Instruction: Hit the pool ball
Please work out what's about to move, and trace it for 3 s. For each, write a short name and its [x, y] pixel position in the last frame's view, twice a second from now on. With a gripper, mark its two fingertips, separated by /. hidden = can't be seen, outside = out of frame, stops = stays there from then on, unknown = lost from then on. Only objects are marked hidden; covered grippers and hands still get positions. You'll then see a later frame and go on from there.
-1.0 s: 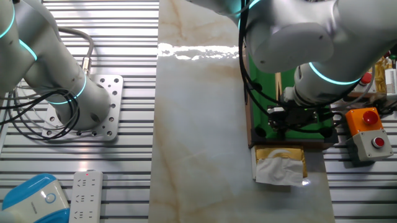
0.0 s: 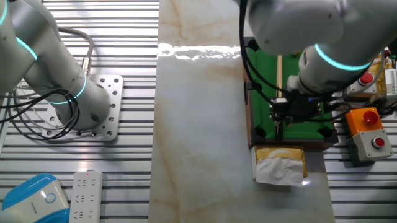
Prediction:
gripper: [280, 123]/[287, 124] [281, 116]/[286, 117] [283, 113]/[283, 113] [283, 109]/[283, 109] [283, 107]/[283, 107] [280, 101]/[280, 101] [280, 98]/[280, 98]

